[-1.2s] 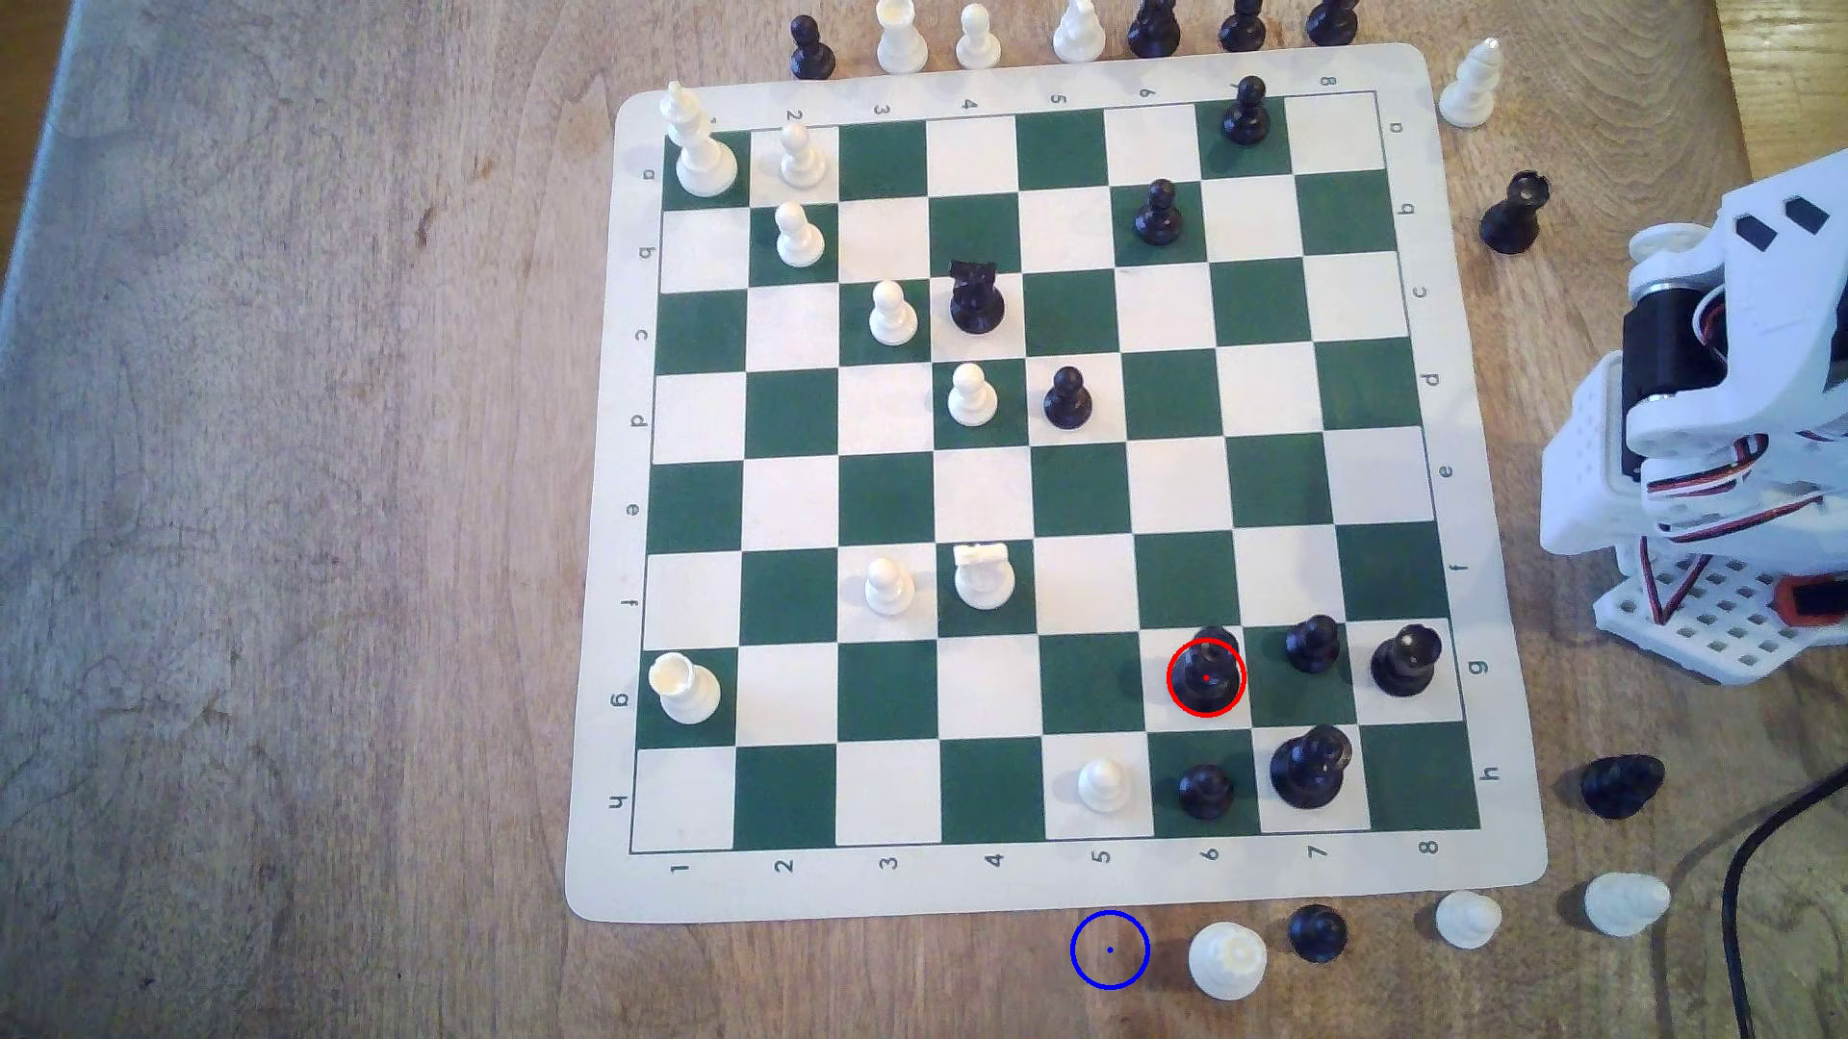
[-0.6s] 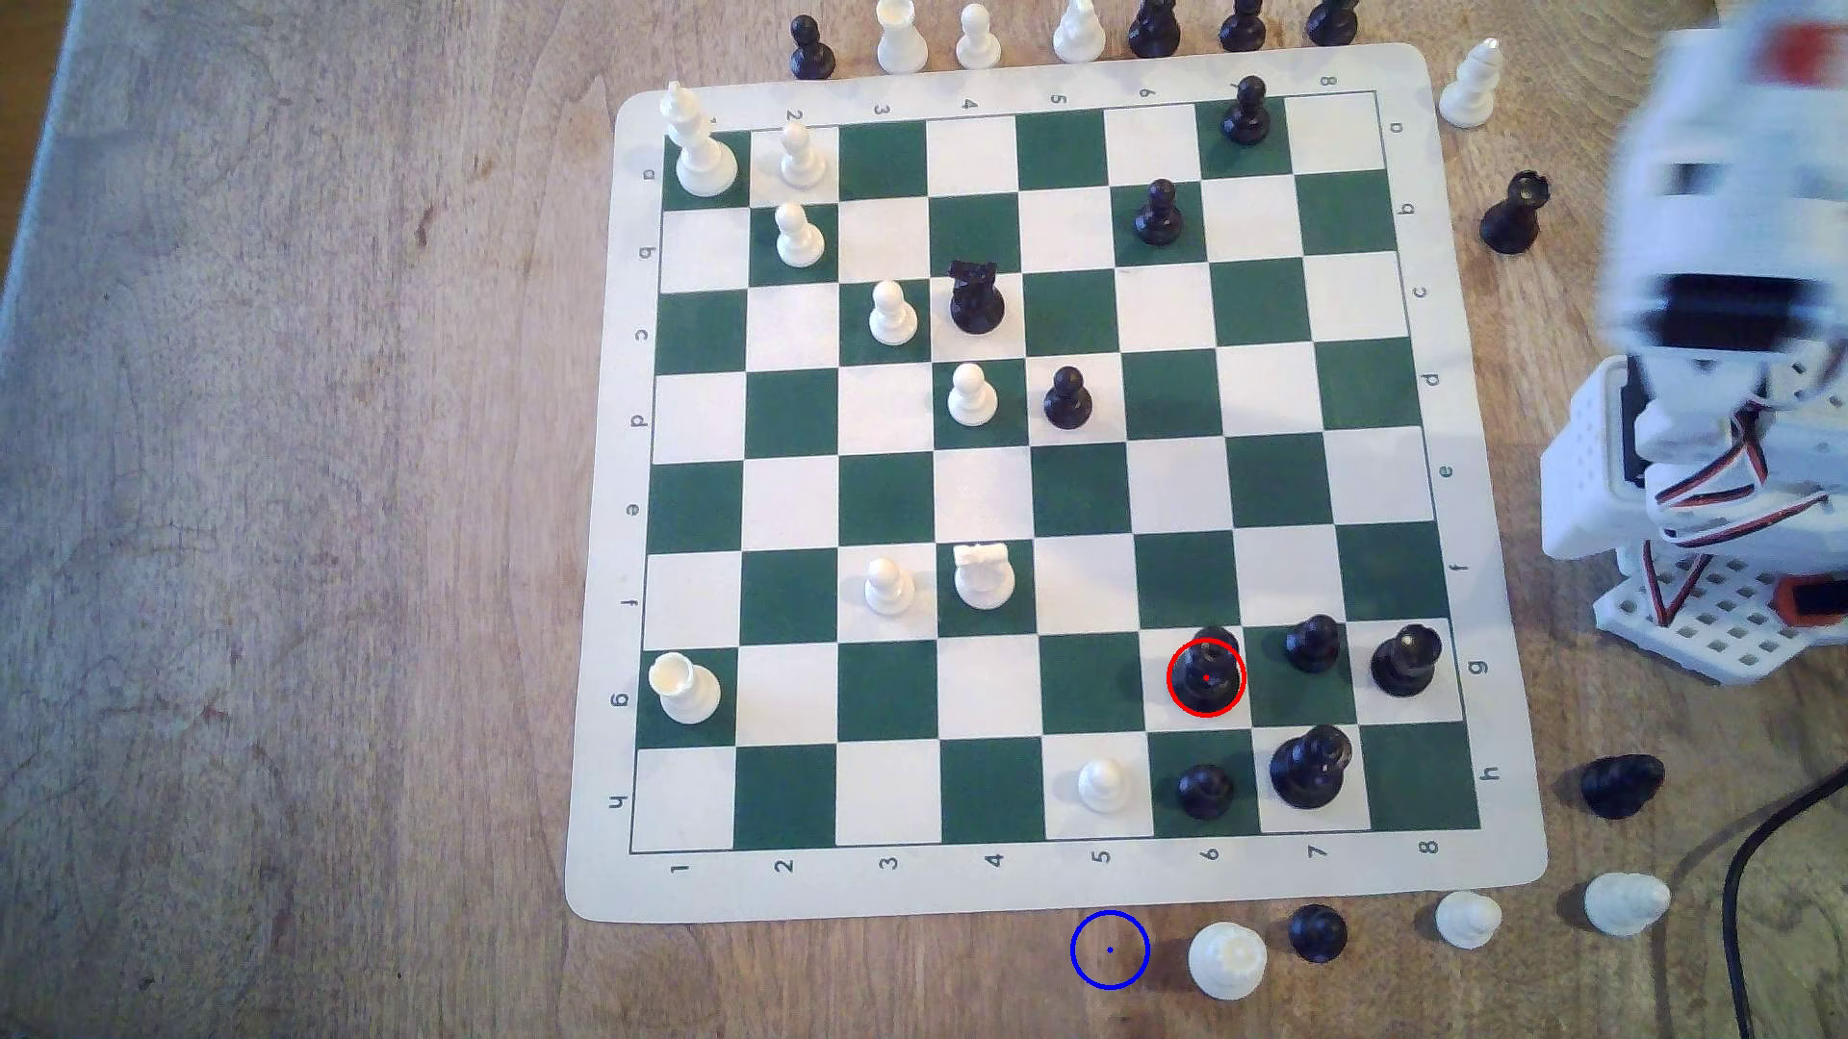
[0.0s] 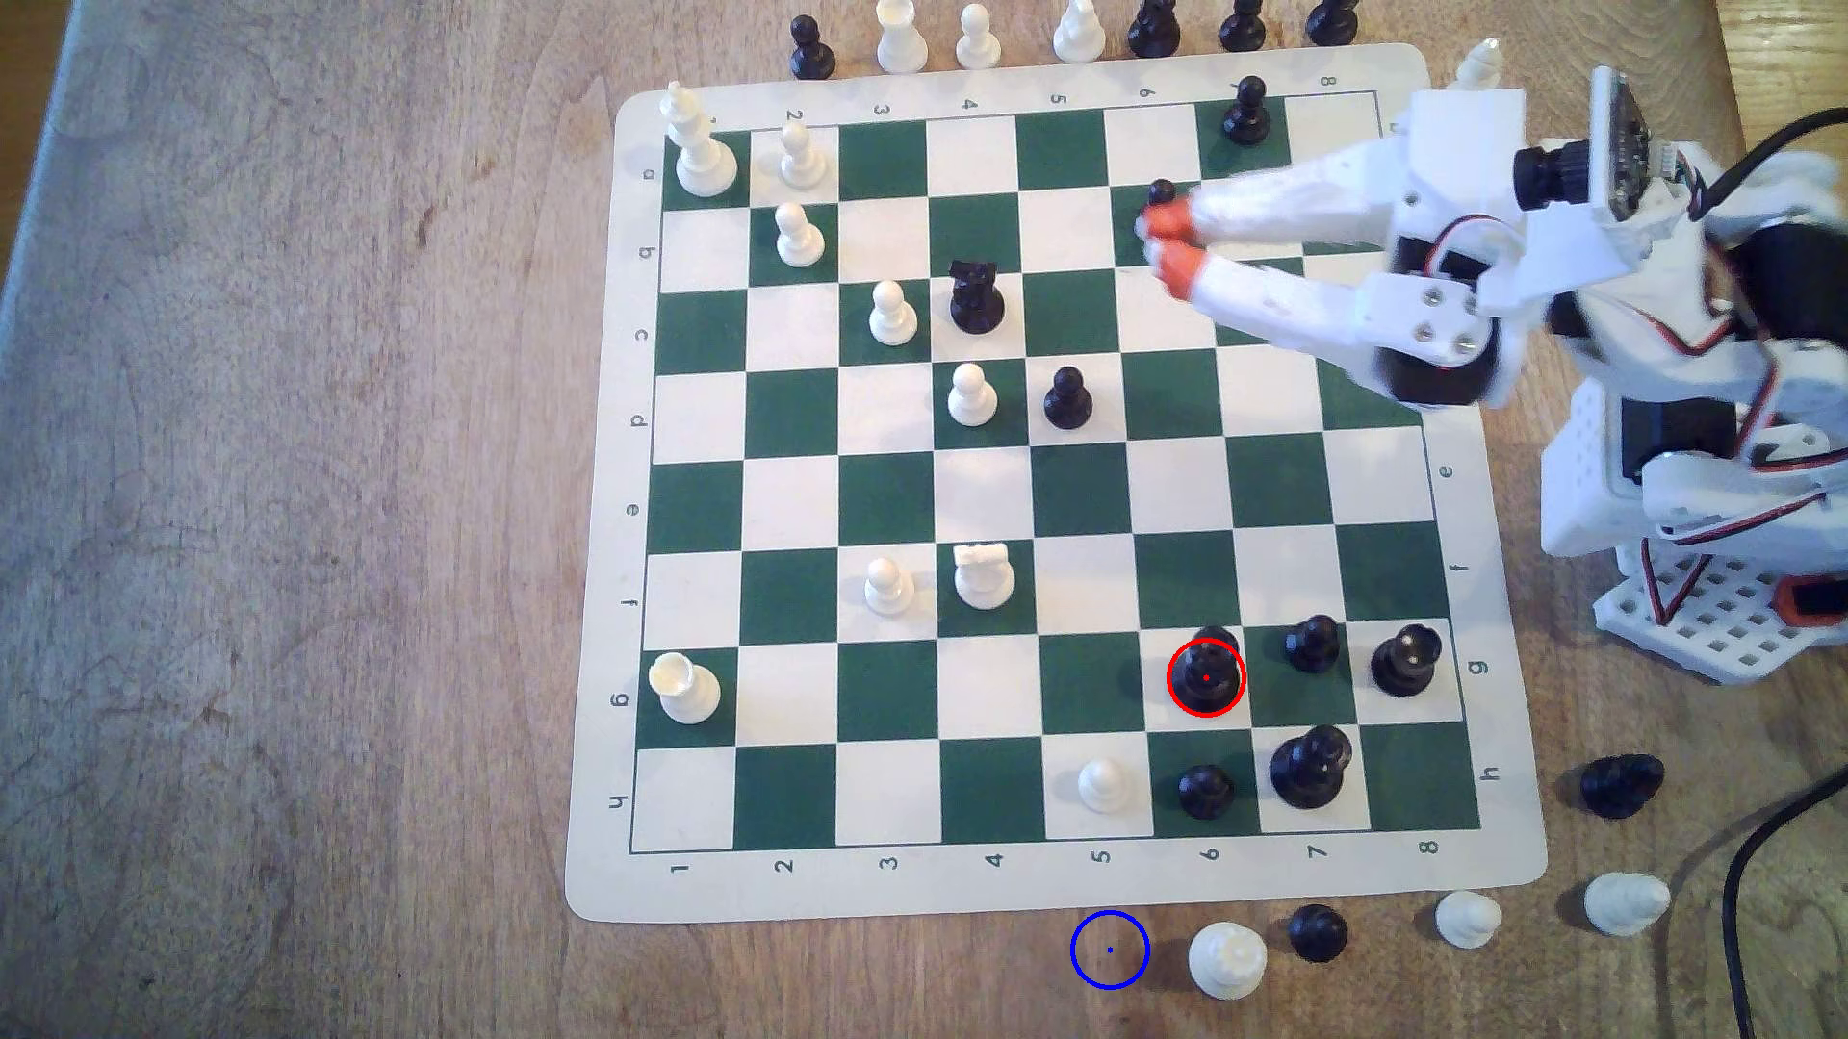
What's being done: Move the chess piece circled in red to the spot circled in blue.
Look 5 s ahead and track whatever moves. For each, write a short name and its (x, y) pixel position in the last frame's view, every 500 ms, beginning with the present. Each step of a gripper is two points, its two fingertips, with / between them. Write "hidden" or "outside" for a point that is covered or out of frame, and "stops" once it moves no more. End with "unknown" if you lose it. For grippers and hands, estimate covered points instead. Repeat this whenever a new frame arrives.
gripper: (1150, 278)/(1150, 279) (1201, 556)/(1220, 553) (1248, 623)/(1297, 610) (1240, 637)/(1299, 620) (1209, 642)/(1258, 629) (1196, 666)/(1244, 651) (1194, 673)/(1224, 663) (1205, 662)/(1230, 654) (1149, 751)/(1174, 740) (1124, 924)/(1147, 907) (1130, 980)/(1152, 960)

